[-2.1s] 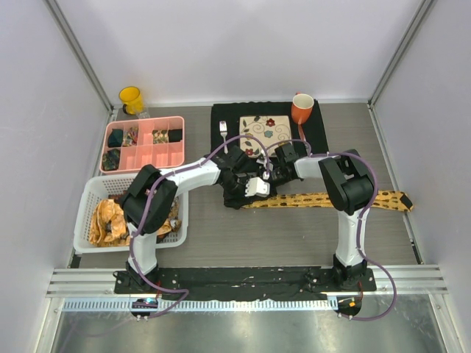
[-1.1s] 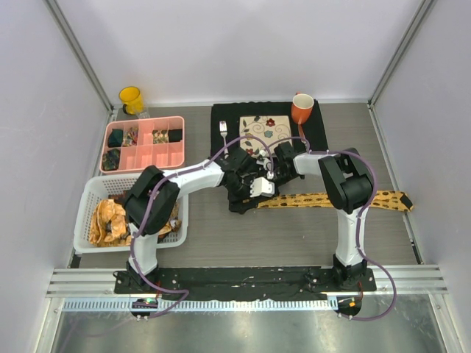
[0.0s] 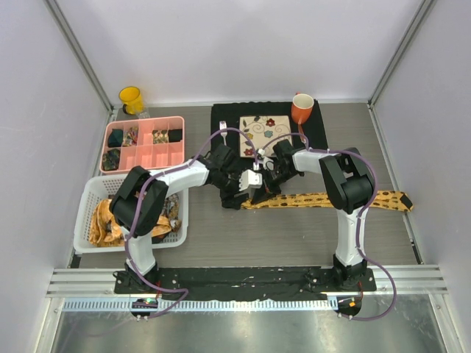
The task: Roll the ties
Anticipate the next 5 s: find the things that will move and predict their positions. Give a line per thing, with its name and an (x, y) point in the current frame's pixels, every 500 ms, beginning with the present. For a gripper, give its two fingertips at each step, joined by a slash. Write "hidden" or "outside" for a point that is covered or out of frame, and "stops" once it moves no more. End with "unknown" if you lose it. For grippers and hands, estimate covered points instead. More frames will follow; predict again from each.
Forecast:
robot's left gripper: (240, 193)/(240, 208) (240, 196)/(239, 210) (248, 196)/(248, 207) (242, 197)/(241, 205) (253, 197)/(252, 205) (254, 197)/(254, 207) (245, 196)/(245, 209) (252, 198)/(252, 206) stops
robot's right gripper: (254, 203)/(255, 203) (255, 203)/(256, 203) (256, 203)/(256, 203) (256, 203)/(256, 203) (256, 203)/(256, 203) (256, 203)/(256, 203) (256, 203)/(256, 203) (256, 203)/(256, 203) (256, 203)/(256, 203) (258, 201)/(258, 201) (264, 198)/(264, 199)

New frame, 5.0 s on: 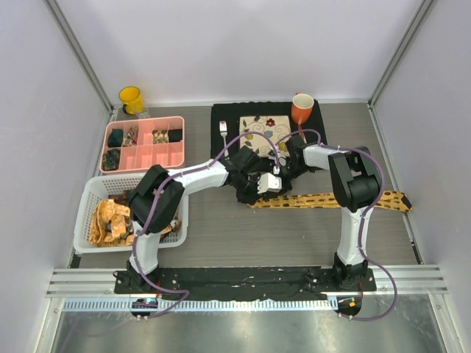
robot's left gripper: (254, 199)/(253, 204) (252, 199)/(252, 208) (252, 199)/(253, 207) (253, 200)/(253, 206) (253, 201)/(253, 206) (253, 201)/(253, 206) (253, 201)/(253, 206) (252, 195)/(253, 209) (244, 196)/(246, 214) (254, 199)/(254, 210) (265, 199)/(265, 208)
robot's right gripper: (264, 198)/(264, 199) (259, 202)/(259, 202) (256, 203)/(256, 203) (256, 202)/(256, 203) (264, 196)/(266, 197) (257, 198)/(261, 201) (256, 198)/(257, 199) (260, 203)/(260, 203) (263, 204)/(263, 204) stops

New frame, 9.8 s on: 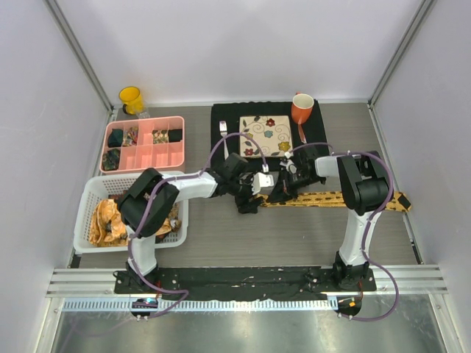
robot's left gripper: (255, 195)/(257, 211) (255, 172)/(260, 196) (254, 171)/(263, 193) (249, 184)/(257, 205) (255, 198)/(258, 213) (260, 204)/(260, 209) (259, 204)/(260, 209) (259, 203)/(260, 210) (261, 201)/(264, 209) (257, 200)/(260, 210) (263, 200)/(264, 207)

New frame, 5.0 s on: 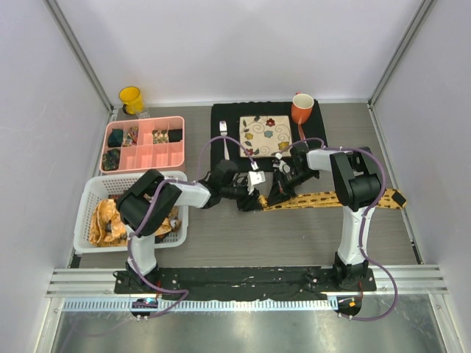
robot's left gripper: (262, 200)/(264, 208) (266, 200)/(267, 208) (266, 201)/(268, 209) (264, 200)/(265, 208) (262, 197)/(263, 205) (261, 197)/(262, 205) (262, 197)/(263, 205) (258, 191)/(261, 208) (266, 195)/(269, 208) (261, 200)/(262, 208) (260, 201)/(261, 209)
robot's right gripper: (267, 206)/(267, 206) (267, 206)/(268, 206) (267, 206)/(268, 206) (267, 205)/(268, 205) (275, 200)/(280, 203) (267, 195)/(273, 198) (268, 198)/(269, 198) (274, 200)/(275, 200) (274, 200)/(274, 201) (268, 202)/(271, 203) (269, 201)/(273, 203)

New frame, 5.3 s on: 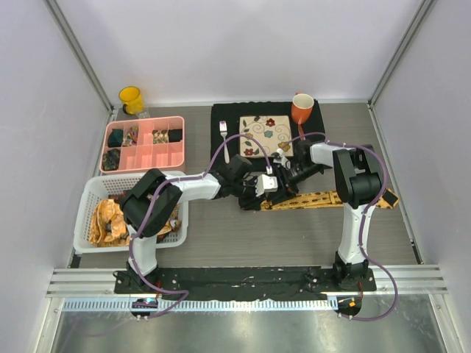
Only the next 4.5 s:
robot's left gripper: (259, 201)/(260, 209) (259, 200)/(260, 209) (260, 194)/(263, 211) (266, 200)/(267, 208) (263, 202)/(263, 209) (262, 201)/(262, 209) (262, 196)/(264, 213) (272, 200)/(273, 208) (262, 199)/(263, 207) (263, 199)/(263, 207)
robot's right gripper: (267, 200)/(272, 203) (269, 204)/(270, 204) (273, 205)/(273, 205) (271, 204)/(273, 205) (269, 197)/(275, 201) (269, 203)/(269, 204) (277, 205)/(277, 206) (276, 206)/(276, 206) (270, 197)/(277, 199) (267, 199)/(268, 199)

